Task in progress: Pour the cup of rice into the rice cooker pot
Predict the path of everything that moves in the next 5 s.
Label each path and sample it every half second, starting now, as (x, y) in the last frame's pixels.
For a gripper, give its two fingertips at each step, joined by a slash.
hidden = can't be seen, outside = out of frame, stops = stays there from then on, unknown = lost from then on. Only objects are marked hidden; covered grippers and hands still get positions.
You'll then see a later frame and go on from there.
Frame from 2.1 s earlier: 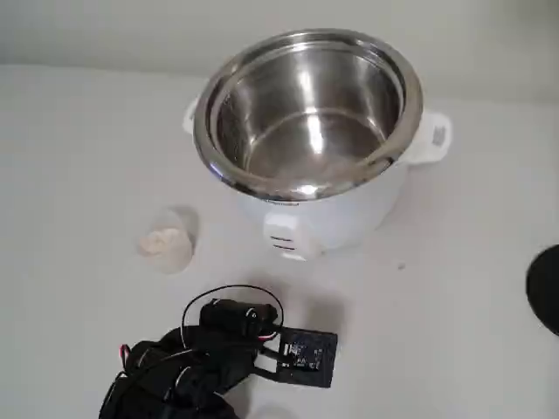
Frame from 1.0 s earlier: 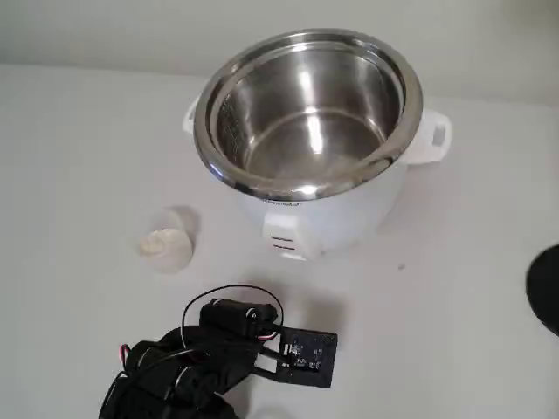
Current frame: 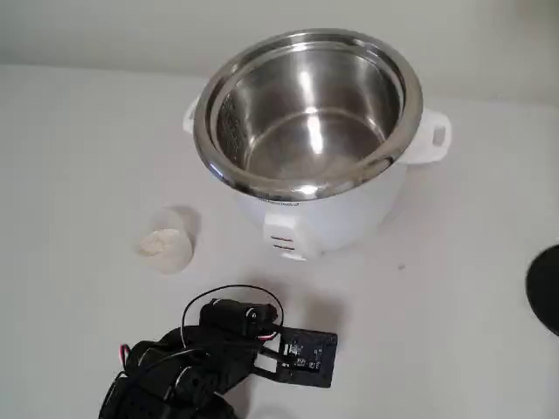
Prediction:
translucent plastic cup: (164, 241) (164, 241) (164, 241) (164, 241) (164, 241) hidden hidden (139, 186) (120, 145) (136, 103) (170, 61)
black robot gripper: (267, 309)/(272, 314) (227, 298)/(243, 306) (170, 291)/(209, 293) (106, 285)/(187, 260) (129, 266)/(207, 231) (136, 252)/(205, 220) (134, 233)/(190, 202) (116, 201)/(166, 173) (93, 159)/(151, 136) (101, 102)/(173, 95) (126, 36)/(203, 65)

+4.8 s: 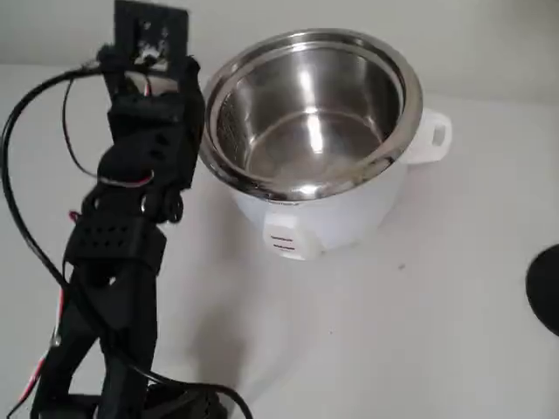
translucent plastic cup: (149, 66) (201, 54) (247, 48) (252, 52) (253, 57) (257, 50) (266, 36) (222, 34) (155, 62) (145, 137) (140, 199)
black robot gripper: (107, 51)/(190, 60) (155, 14)/(222, 72) (210, 0)/(238, 72) (218, 0)/(234, 77) (226, 0)/(230, 81) (241, 0)/(234, 78) (259, 0)/(244, 69) (198, 0)/(212, 64) (108, 37)/(165, 86) (101, 128)/(166, 156) (101, 204)/(170, 212)

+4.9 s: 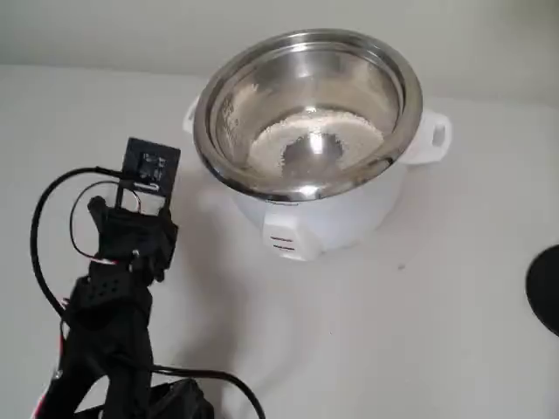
translucent plastic cup: (137, 197) (154, 204) (170, 211) (173, 210) (173, 209) (173, 209) (173, 209) hidden (173, 209) stops
black robot gripper: (96, 202)/(166, 213) (119, 214)/(184, 209) (142, 227)/(202, 204) (150, 227)/(206, 198) (142, 235)/(207, 195) (127, 238)/(205, 190) (106, 222)/(198, 174) (69, 203)/(183, 161) (59, 166)/(202, 190) (147, 157)/(257, 227) (198, 181)/(261, 264)

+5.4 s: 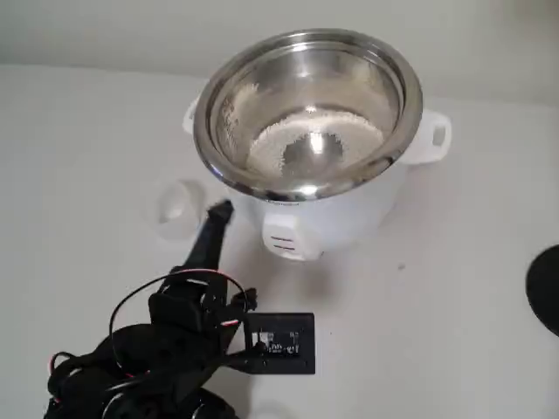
black robot gripper: (226, 204)/(252, 295) (252, 284)/(258, 291) (270, 306)/(275, 312) stops

